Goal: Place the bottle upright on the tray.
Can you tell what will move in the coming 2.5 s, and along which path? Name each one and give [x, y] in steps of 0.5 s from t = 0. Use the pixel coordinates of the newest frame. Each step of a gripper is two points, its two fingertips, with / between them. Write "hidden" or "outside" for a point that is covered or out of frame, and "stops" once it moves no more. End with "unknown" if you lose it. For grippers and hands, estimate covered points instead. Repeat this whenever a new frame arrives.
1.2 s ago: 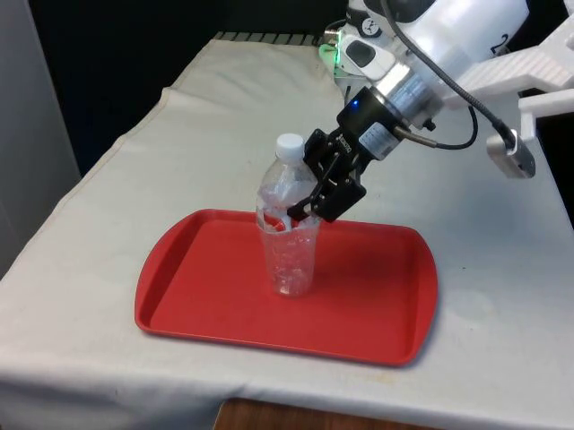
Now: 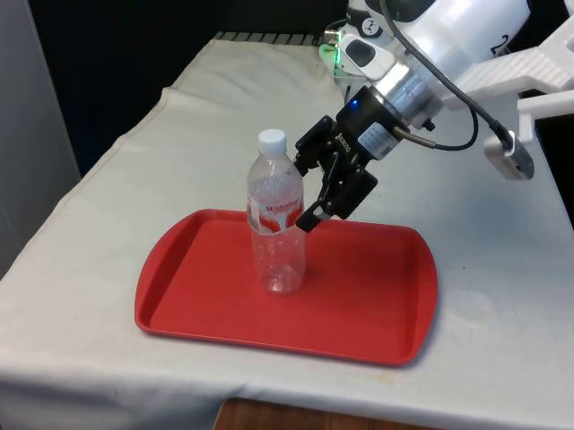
black robot gripper: [301, 226]/[285, 184] [304, 225]/[289, 184] [306, 200]/[289, 159] [304, 156]/[286, 120] [302, 113]/[283, 82] [300, 69]/[280, 43]

